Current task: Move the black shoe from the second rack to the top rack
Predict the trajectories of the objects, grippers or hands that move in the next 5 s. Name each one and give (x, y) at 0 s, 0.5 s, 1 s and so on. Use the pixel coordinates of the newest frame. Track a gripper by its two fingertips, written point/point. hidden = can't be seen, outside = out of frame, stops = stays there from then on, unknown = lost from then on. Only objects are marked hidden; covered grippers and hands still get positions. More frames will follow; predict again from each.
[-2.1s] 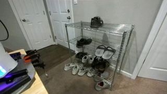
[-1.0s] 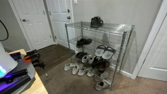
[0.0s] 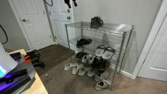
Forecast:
gripper: (76, 6)/(71, 8) (78, 9)/(72, 10) (79, 9)/(73, 11) (80, 21)/(75, 21) (79, 27)/(74, 25) (78, 30)/(74, 27) (78, 29)/(74, 26) (76, 35)/(72, 32) (77, 39)/(73, 37) (81, 40)/(77, 37) (84, 41)/(80, 39)

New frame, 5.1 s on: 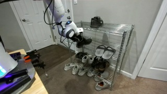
black sneaker: (84, 43) (84, 42) (83, 42) (80, 42) (81, 43) (82, 44) (82, 42) (79, 39) (76, 36) (71, 29) (69, 24)
gripper: (85, 42)/(80, 40) (83, 44)/(79, 42) (82, 43)/(80, 43) (80, 42)/(80, 42) (78, 37)/(78, 37) (82, 44)/(81, 44) (81, 40)/(80, 40) (78, 37)/(78, 37) (75, 34)/(75, 34) (70, 25)/(70, 25) (68, 20)/(68, 20)

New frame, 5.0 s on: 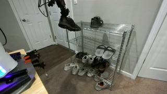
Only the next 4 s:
black sneaker: (69, 24) (71, 21) (73, 18) (77, 17) (83, 18) (86, 19) (88, 22) stops
gripper: (68, 20)/(68, 20) (67, 15)/(67, 16) (69, 10)/(69, 11) (77, 15)/(77, 15) (83, 17)/(83, 17) (87, 17)/(86, 17) (90, 19)/(88, 19) (87, 19)/(84, 17) (86, 11)/(82, 9)

